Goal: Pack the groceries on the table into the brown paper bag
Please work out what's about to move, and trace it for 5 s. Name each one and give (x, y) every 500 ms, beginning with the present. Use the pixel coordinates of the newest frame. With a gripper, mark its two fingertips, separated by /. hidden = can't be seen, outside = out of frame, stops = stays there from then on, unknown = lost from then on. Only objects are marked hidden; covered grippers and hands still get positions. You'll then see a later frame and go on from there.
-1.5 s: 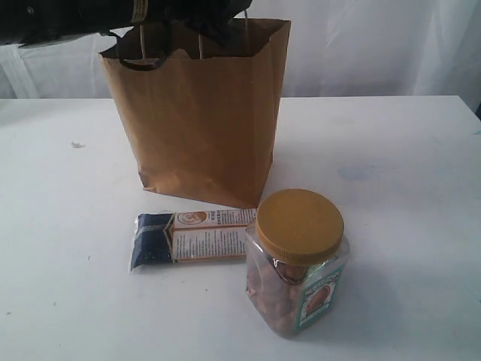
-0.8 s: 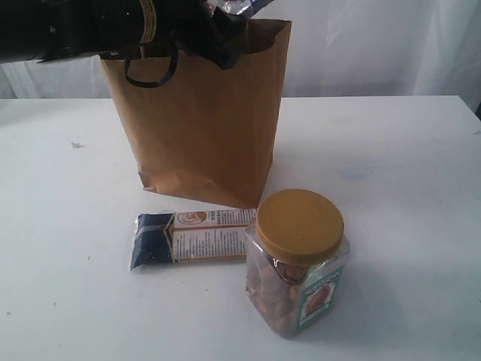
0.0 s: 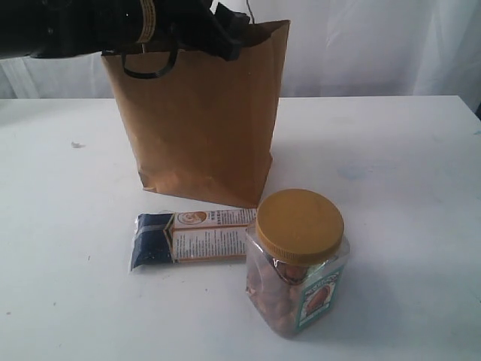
robot's left gripper: outside/(252, 16) outside outside outside outside outside outside outside outside outside outside

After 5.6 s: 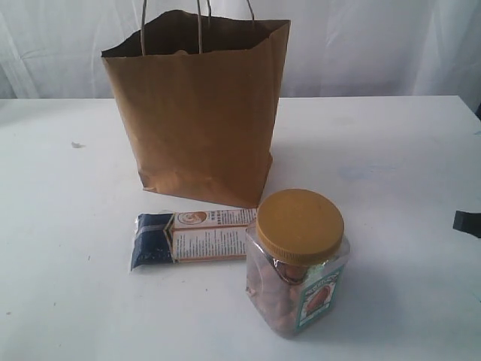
nut jar with yellow lid: (298, 262) (298, 262) (298, 262) (298, 262) (298, 262) (298, 262) (298, 262) (298, 262) (301, 262) (319, 205) (406, 53)
robot's right gripper: outside outside (363, 174)/(366, 172) (321, 171)/(366, 141) (278, 180)/(348, 148) (260, 221)/(320, 182) (250, 236)/(309, 200) (253, 241)/(310, 202) (277, 259)/(327, 207) (294, 191)/(348, 137) outside

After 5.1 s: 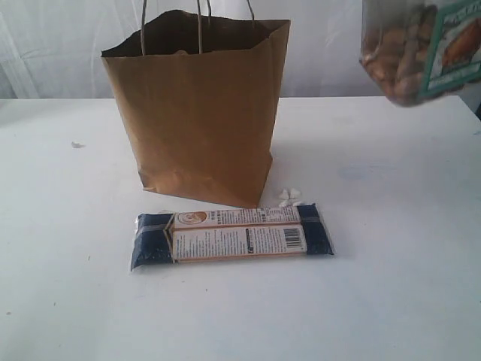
nut jar with yellow lid: (423, 23) hidden (205, 0) (213, 10) (222, 22) (231, 39) (234, 47) (235, 52) (234, 55) (234, 55) (232, 51)
robot's right gripper: outside outside outside outside outside (191, 16)/outside (196, 29)/outside (197, 38)/(251, 5) (199, 39)/(253, 6) (197, 46)/(257, 11) (191, 16)/outside

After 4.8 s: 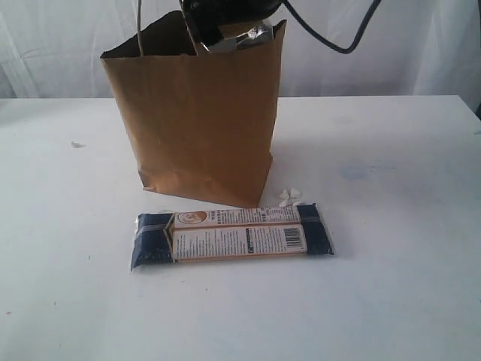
robot's right gripper: (193, 30)/outside (192, 13)/outside outside outside outside (390, 205)/(390, 205) (330, 171)/(343, 168) (294, 166)/(316, 162) (289, 191)/(309, 189) (285, 194)/(294, 191) (297, 189)/(297, 189)

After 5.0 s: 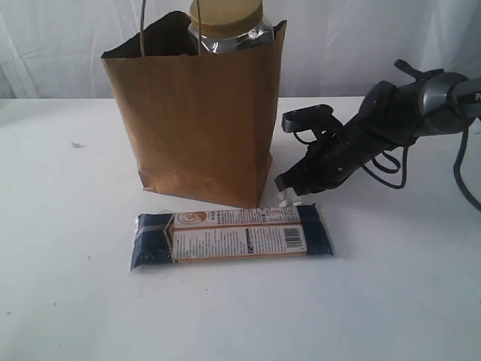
white garlic clove: (293, 194) (293, 194) hidden (301, 199) hidden hidden hidden (191, 2) (181, 44) hidden hidden
robot's right gripper: (297, 189)/(297, 189) (290, 188)/(306, 181) (288, 189)/(291, 188) (301, 190)/(303, 190) outside outside outside outside outside outside outside

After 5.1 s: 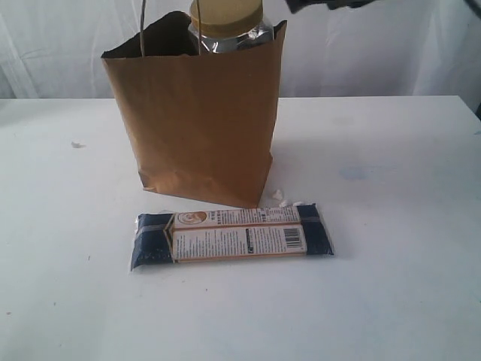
nut jar with yellow lid: (232, 50) (232, 50) (232, 50) (232, 50) (233, 49) (234, 48) (235, 47) (240, 45) stops
white garlic clove: (277, 195) (277, 195) (277, 195) (277, 195) hidden hidden hidden hidden hidden (277, 116) hidden
white garlic clove: (284, 204) (284, 204) (284, 204) (284, 204) (284, 204) (284, 204) (285, 205) (290, 208) stops
robot's right gripper: outside (329, 160)/(336, 156) (305, 177)/(332, 165) (273, 188)/(289, 169) (269, 195)/(282, 181) (269, 194)/(275, 188) (272, 200)/(276, 196) (277, 198)/(280, 195) (288, 150)/(292, 147) (243, 24)/(248, 25) outside

